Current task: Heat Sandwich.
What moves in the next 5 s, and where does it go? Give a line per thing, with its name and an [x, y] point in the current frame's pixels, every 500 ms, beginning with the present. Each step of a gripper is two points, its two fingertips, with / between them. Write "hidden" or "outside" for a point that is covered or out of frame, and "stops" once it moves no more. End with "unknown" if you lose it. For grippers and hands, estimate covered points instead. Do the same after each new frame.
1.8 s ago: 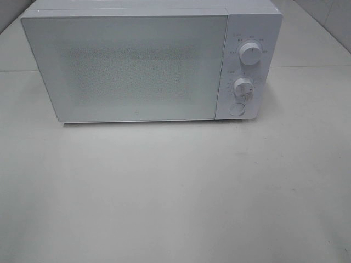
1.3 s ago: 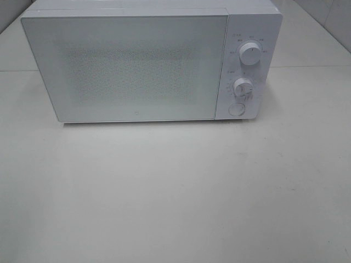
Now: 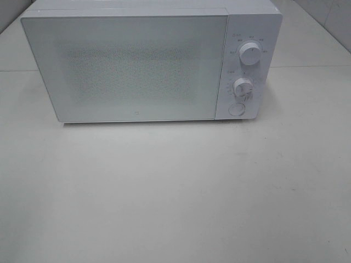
black robot gripper: outside outside outside [317, 65]/[318, 56] [291, 64]/[294, 55] [279, 90]/[282, 81] [256, 113]/[259, 105] [243, 125]/[246, 119] [241, 125]/[244, 119] [247, 122]/[249, 113] [255, 145]/[254, 112]

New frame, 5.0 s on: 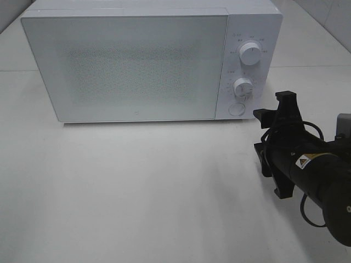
white microwave door: [132, 68] [132, 68] [132, 68] [132, 68] [132, 68] [132, 68] [131, 73] [103, 113] [78, 126] stops
black robot gripper: [255, 145]/[254, 112] [249, 141]/[248, 123] [242, 138]/[242, 133] [237, 117]/[237, 112] [236, 112]/[236, 108] [234, 111]/[234, 107] [231, 110]/[231, 106] [231, 110]/[231, 106] [231, 110]/[231, 106] [233, 111]/[233, 107] [238, 119]/[237, 115]

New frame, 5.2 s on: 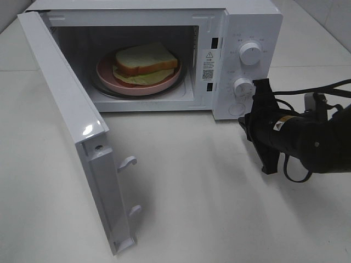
black robot gripper: [240, 122]/[239, 119] [246, 138]/[245, 135] [247, 139]/[246, 136] [253, 140]/[252, 137] [261, 142]/[259, 138] [267, 147]/[265, 143] [270, 159]/[268, 155] [257, 152]/[256, 148] [220, 126]/[219, 123] [190, 113]/[189, 110] [170, 108]/[169, 102]

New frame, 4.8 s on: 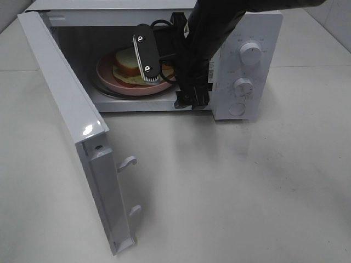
pink plate: [139, 72] [139, 72] [139, 72] [140, 72] [140, 72] [140, 72] [139, 74] [136, 81] [137, 85] [142, 87] [156, 91]
sandwich: [145, 64] [145, 64] [145, 64] [145, 64] [146, 64] [146, 64] [145, 66] [141, 72] [142, 76] [147, 77] [161, 81]
black robot gripper: [176, 108]/[175, 104] [161, 108]/[160, 99] [154, 104]/[152, 89] [152, 100]/[151, 85] [151, 96]/[149, 81] [150, 91]/[149, 85] [153, 92]/[152, 87] [156, 98]/[155, 93] [165, 101]/[163, 96] [176, 103]/[174, 98] [193, 111]/[191, 105]

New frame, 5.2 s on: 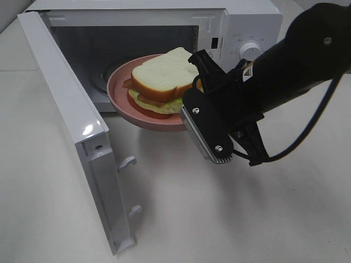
pink plate: [161, 93] [188, 108] [216, 122] [259, 124] [306, 122] [345, 120] [350, 116] hidden hidden hidden hidden
sandwich: [166, 82] [193, 96] [221, 109] [264, 111] [313, 111] [350, 111] hidden hidden hidden hidden hidden
black robot gripper: [200, 113]/[197, 107] [221, 148]/[217, 138] [250, 173]/[244, 162] [285, 173]/[281, 161] [322, 168]/[320, 156] [350, 163]/[350, 152] outside [350, 161]/[350, 153] [350, 159]/[350, 151] [350, 162]/[350, 153] [347, 168]/[349, 160]

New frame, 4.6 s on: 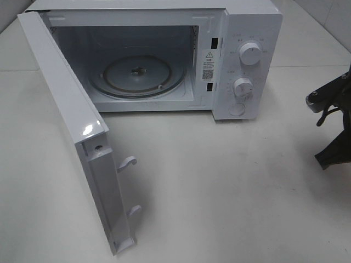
black robot gripper: [350, 162]/[350, 154] [346, 170]/[349, 162] [342, 177]/[347, 168] [338, 175]/[346, 166] [332, 171]/[344, 165] [333, 167]/[347, 164] outside outside outside outside outside

